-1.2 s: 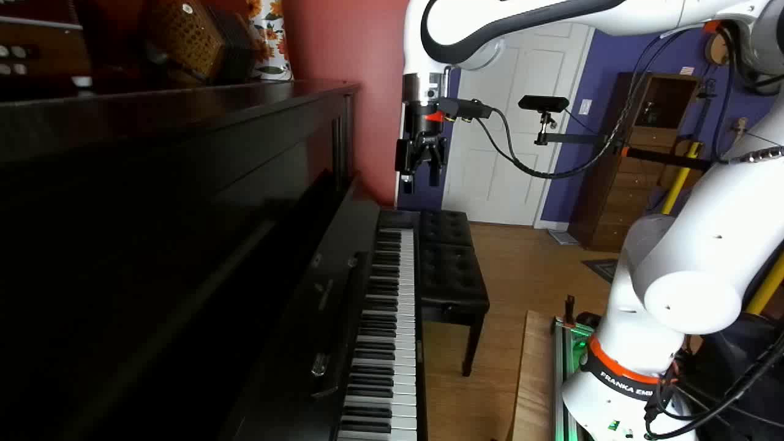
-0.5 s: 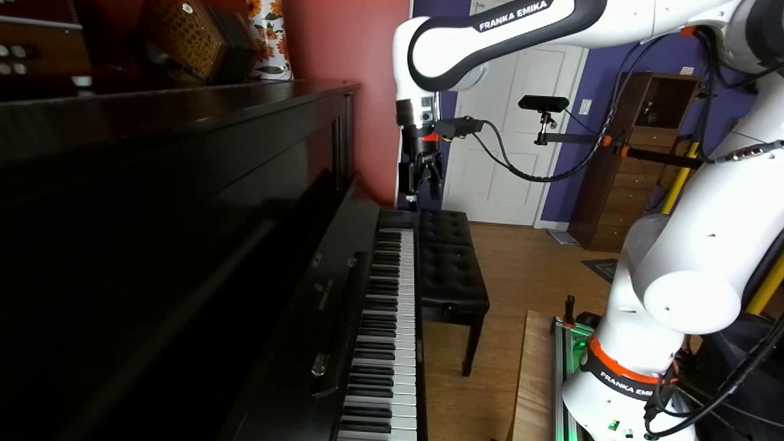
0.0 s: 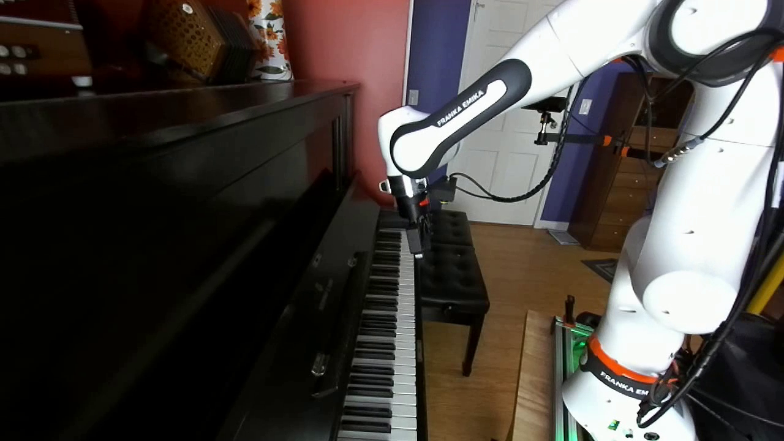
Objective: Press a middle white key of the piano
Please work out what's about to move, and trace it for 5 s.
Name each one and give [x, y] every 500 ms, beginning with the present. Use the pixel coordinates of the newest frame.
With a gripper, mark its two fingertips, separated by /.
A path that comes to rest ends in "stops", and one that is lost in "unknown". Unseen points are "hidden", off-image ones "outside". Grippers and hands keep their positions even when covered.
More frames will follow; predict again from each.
black robot gripper: [419, 257]/[428, 246] [418, 272]/[424, 263] [417, 286]/[421, 280] [416, 300]/[417, 295] [413, 299]/[414, 295] [409, 298]/[410, 294] stops

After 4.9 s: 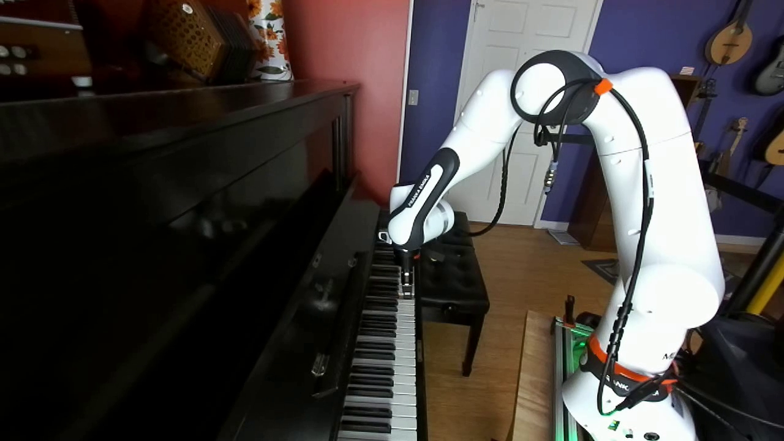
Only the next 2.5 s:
black robot gripper: [407, 298]/[408, 295] [404, 290]/[405, 287] [400, 282]/[402, 279] [399, 270]/[400, 267] [401, 251]/[402, 247] [405, 234]/[407, 230]

